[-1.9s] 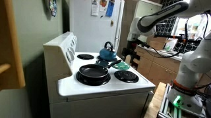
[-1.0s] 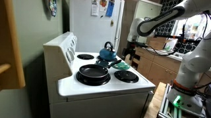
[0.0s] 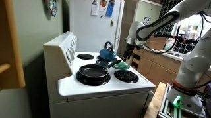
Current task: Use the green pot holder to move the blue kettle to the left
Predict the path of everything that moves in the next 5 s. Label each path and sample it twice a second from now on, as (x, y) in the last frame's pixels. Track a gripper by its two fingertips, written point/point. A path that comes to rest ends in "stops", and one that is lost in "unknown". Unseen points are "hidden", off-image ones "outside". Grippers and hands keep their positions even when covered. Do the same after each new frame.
green pot holder: (121, 66) (121, 66) (121, 66) (120, 66) (120, 66) (120, 66) (120, 66) (120, 65) (120, 65) (122, 60) (123, 55)
gripper: (128, 59)/(124, 62) (124, 59)/(124, 62) (121, 62)/(122, 66) (120, 64)/(121, 68) (119, 65)/(120, 67) (119, 62)/(120, 65) (120, 62)/(120, 66) (119, 64)/(120, 67) (119, 66)/(119, 68) (120, 67)/(120, 67) (123, 62)/(123, 62)

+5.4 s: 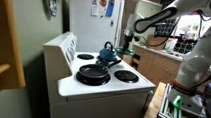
green pot holder: (125, 51) (126, 47) (125, 42) (120, 39) (115, 39) (111, 39) (109, 41) (108, 42) (109, 43) (109, 44) (109, 45)
gripper: (124, 52)/(124, 52) (125, 49)/(125, 49) (124, 44)/(124, 44) (119, 38)/(119, 38) (113, 40)/(113, 40) (111, 42)/(111, 42) (110, 43)/(110, 43) (110, 42)/(107, 41) (112, 43)/(105, 41) (111, 45)/(105, 43) (109, 45)/(106, 45)

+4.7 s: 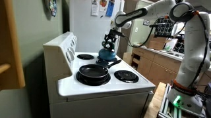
green pot holder: (108, 45) (109, 45) (110, 45) (112, 45) (115, 44) (119, 45) (119, 47) (121, 48) (123, 49) (127, 49) (128, 50)
blue kettle: (107, 53) (108, 53) (109, 53) (111, 53) (114, 53) (118, 54) (118, 56) (120, 57) (122, 58) (127, 59) (128, 60)
gripper: (110, 45)/(106, 44) (108, 46)/(107, 45) (110, 47)/(110, 47) (111, 46)/(111, 46) (114, 45)/(114, 45) (118, 46)/(118, 46) (118, 48)/(118, 48) (118, 50)/(118, 50) (122, 50)/(122, 50) (126, 51)/(126, 51) (127, 52)/(127, 52)

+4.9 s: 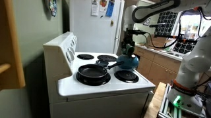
green pot holder: (128, 49) (130, 51) (130, 50) (130, 51) (129, 51) (128, 52) (128, 53) (128, 54) (128, 55) stops
blue kettle: (128, 60) (130, 62) (130, 62) (130, 63) (129, 63) (127, 64) (126, 65) (125, 66) stops
black frying pan: (94, 71) (94, 71) (92, 71) (92, 71) (91, 71) stops
gripper: (127, 52)/(127, 52) (129, 53)/(129, 53) (129, 53)/(129, 53) (129, 53)/(129, 53) (128, 54)/(128, 54) (127, 55)/(127, 55) (127, 55)/(127, 55) (127, 56)/(127, 56) (127, 57)/(127, 57) stops

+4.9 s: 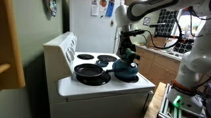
green pot holder: (129, 55) (131, 55) (131, 54) (131, 53) (131, 53) (130, 54) (132, 54) (124, 56) (121, 56) stops
gripper: (128, 58)/(128, 58) (132, 57)/(126, 58) (135, 54)/(125, 57) (135, 53)/(125, 56) (135, 47)/(125, 50) (135, 43)/(125, 46) (134, 45)/(124, 48) (126, 48)/(118, 50) (122, 48)/(114, 49) (124, 40)/(115, 40) (129, 32)/(119, 31)

